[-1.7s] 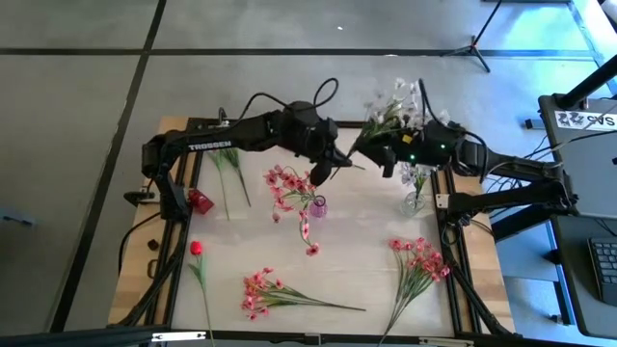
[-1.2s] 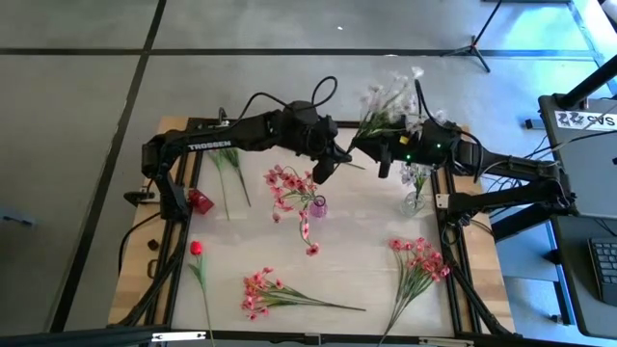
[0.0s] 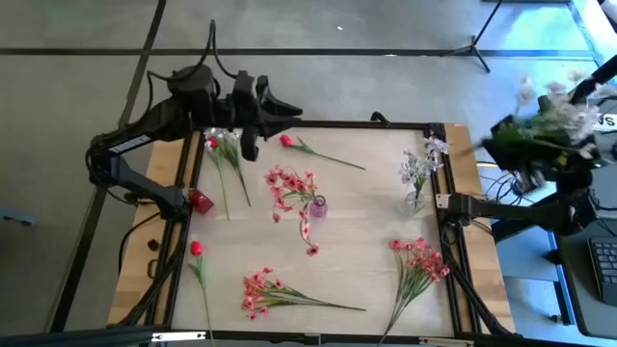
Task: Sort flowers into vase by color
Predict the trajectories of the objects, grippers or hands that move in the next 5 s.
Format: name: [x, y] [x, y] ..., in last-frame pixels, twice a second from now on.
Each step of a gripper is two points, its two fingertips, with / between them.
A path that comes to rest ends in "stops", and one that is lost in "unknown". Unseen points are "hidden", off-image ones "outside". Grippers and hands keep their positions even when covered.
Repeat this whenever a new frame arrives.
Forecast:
white flower bunch with long leaves: [545, 120] [511, 154] [482, 170] [470, 169] [465, 167] [465, 161] [466, 155] [480, 152] [470, 156] [467, 158] [467, 168]
robot's left gripper: [302, 112]/[301, 120] [304, 110]/[303, 117] [305, 122]/[304, 129] [305, 118]/[305, 125] [305, 118]/[305, 125] [305, 117]/[305, 125] [305, 120]/[305, 127] [306, 127]/[305, 134] stops
robot's right gripper: [479, 144]/[478, 144] [459, 178]/[459, 177] [437, 188]/[437, 187] [437, 188]/[437, 188] [435, 182]/[435, 182] [437, 172]/[437, 172] [438, 171]/[438, 171] [449, 168]/[449, 168] [442, 174]/[442, 174] [439, 171]/[439, 171] [437, 186]/[437, 186]

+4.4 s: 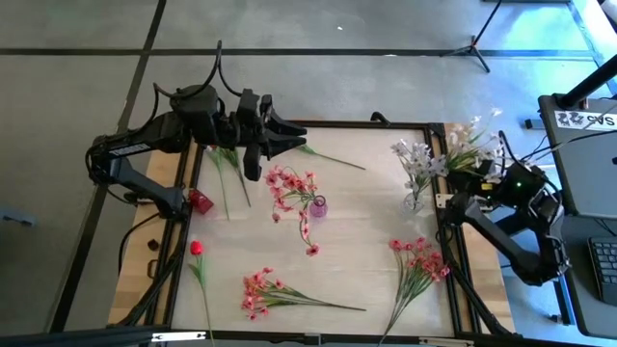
white flower bunch with long leaves: [468, 156] [467, 166] [467, 177] [467, 187] [472, 166] [462, 157] [467, 151] [457, 153] [449, 160] [446, 170] [444, 181]
small white flower bunch: [418, 169] [418, 169] [418, 169] [418, 169] [418, 169] [415, 171] [414, 171] [412, 171] [411, 174] [410, 179] [412, 180]
robot's left gripper: [306, 133]/[305, 140] [306, 132]/[305, 139] [306, 139]/[305, 146] [304, 139]/[304, 146] [304, 137]/[304, 145] [304, 139]/[304, 147] [304, 141]/[304, 149] [304, 145]/[304, 153] [304, 145]/[304, 153] [303, 153]/[303, 162] [303, 153]/[302, 162]
robot's right gripper: [439, 171]/[439, 171] [437, 190]/[437, 190] [437, 191]/[437, 191] [436, 197]/[436, 197] [442, 188]/[442, 188] [437, 176]/[437, 175] [440, 171]/[440, 170] [430, 174]/[430, 173] [427, 183]/[428, 182] [427, 190]/[427, 189] [428, 206]/[428, 196]

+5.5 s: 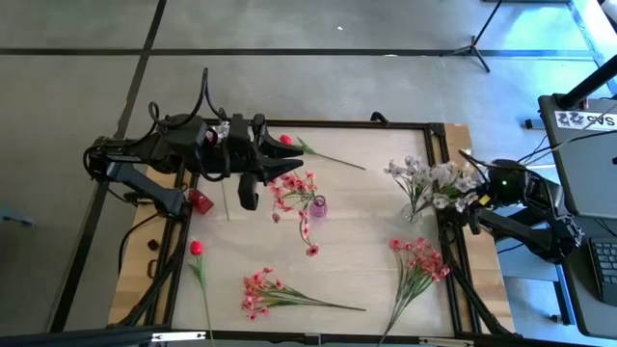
dense white flower bunch: [228, 160] [228, 160] [228, 160] [228, 160] [229, 160] [233, 158] [236, 156] [241, 138] [249, 81] [286, 75] [339, 83]
robot's left gripper: [303, 153]/[302, 162] [303, 153]/[302, 162] [303, 156]/[303, 165] [269, 131]/[275, 135] [233, 133]/[239, 132] [231, 153]/[237, 152] [236, 157]/[242, 156] [252, 145]/[252, 145] [240, 74]/[240, 74] [300, 115]/[300, 116] [337, 108]/[338, 109]
robot's right gripper: [437, 214]/[435, 201] [453, 215]/[451, 201] [467, 198]/[467, 184] [507, 148]/[499, 134] [488, 133]/[485, 121] [470, 134]/[469, 125] [466, 142]/[465, 133] [470, 144]/[466, 134] [471, 136]/[469, 123] [426, 130]/[421, 116] [399, 124]/[389, 103]

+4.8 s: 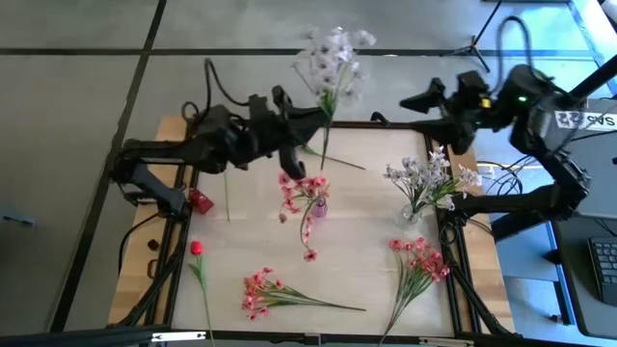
dense white flower bunch: [333, 83] [348, 84] [363, 84] [378, 85] [445, 107] [515, 152] [501, 190] [444, 193] [413, 200] [410, 202] [420, 194]
robot's left gripper: [331, 110]/[332, 110] [352, 112]/[352, 112] [370, 111]/[370, 111] [370, 111]/[371, 114] [340, 127]/[341, 139] [298, 118]/[298, 131] [313, 119]/[316, 130] [312, 110]/[316, 119] [307, 97]/[313, 105] [313, 122]/[317, 133] [312, 126]/[316, 136]
robot's right gripper: [407, 123]/[398, 103] [398, 114]/[387, 92] [374, 108]/[368, 89] [359, 104]/[358, 103] [412, 117]/[411, 115] [508, 179]/[507, 178] [467, 207]/[466, 206] [419, 198]/[419, 198] [395, 212]/[395, 212] [407, 199]/[407, 198] [403, 207]/[402, 207]

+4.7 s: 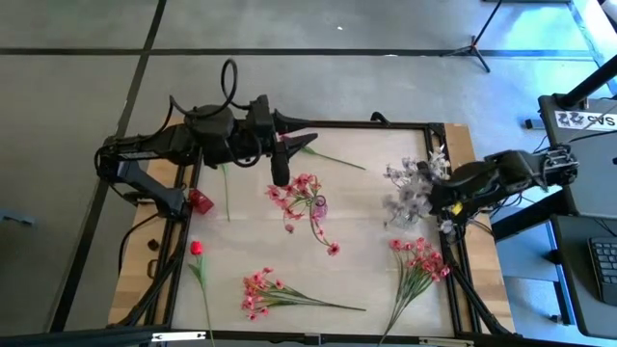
white flower bunch with long leaves: [444, 187] [444, 187] [445, 188] [448, 188] [453, 189] [458, 189] [463, 190] stops
dense white flower bunch: [413, 200] [426, 190] [423, 191] [424, 194] [433, 196] [442, 197] [447, 205] stops
small white flower bunch: [413, 181] [413, 181] [414, 179] [421, 178] [429, 178] [438, 178] [449, 178] stops
clear glass vase: [409, 216] [409, 216] [409, 216] [413, 216] [418, 216] [423, 217] stops
robot's left gripper: [312, 124]/[316, 135] [312, 129]/[315, 140] [312, 142]/[315, 154] [312, 142]/[315, 154] [312, 142]/[315, 154] [312, 142]/[315, 154] [312, 141]/[315, 153] [312, 141]/[315, 152] [312, 141]/[315, 152] [312, 140]/[315, 152] [313, 146]/[315, 158]
robot's right gripper: [401, 210]/[401, 209] [409, 198]/[409, 197] [408, 197]/[408, 197] [405, 210]/[404, 209] [410, 218]/[407, 207] [432, 211]/[429, 198] [450, 214]/[447, 201] [462, 204]/[458, 191] [454, 186]/[453, 172] [428, 169]/[434, 155] [425, 215]/[420, 198]

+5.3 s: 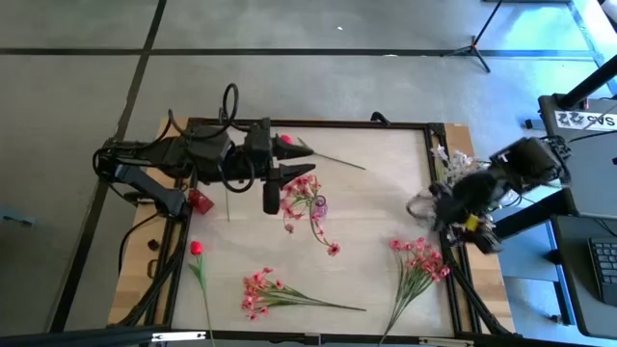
white flower bunch with long leaves: [467, 192] [469, 193] [469, 198] [473, 200] [478, 203] [479, 205] [476, 205] [469, 204] [464, 202] stops
dense white flower bunch: [449, 206] [449, 205] [452, 202] [454, 201] [456, 200] [456, 200] [454, 200] [450, 198] [446, 194] [444, 192] [442, 190]
small white flower bunch: [451, 178] [453, 178] [457, 177] [455, 177] [452, 177] [451, 176] [450, 174] [448, 171] [448, 165] stops
clear glass vase: [427, 217] [427, 217] [429, 217] [426, 216] [423, 214] [420, 212] [416, 207] [413, 200] hidden hidden hidden
robot's left gripper: [313, 154]/[315, 166] [312, 157]/[314, 169] [310, 164]/[312, 175] stops
robot's right gripper: [447, 250]/[435, 235] [476, 282]/[463, 267] [456, 273]/[446, 259] [439, 242]/[433, 229] [433, 236]/[428, 222] [434, 227]/[427, 211] [436, 220]/[431, 203] [434, 211]/[428, 192] [435, 209]/[431, 191] [437, 210]/[431, 187] [431, 209]/[426, 189]

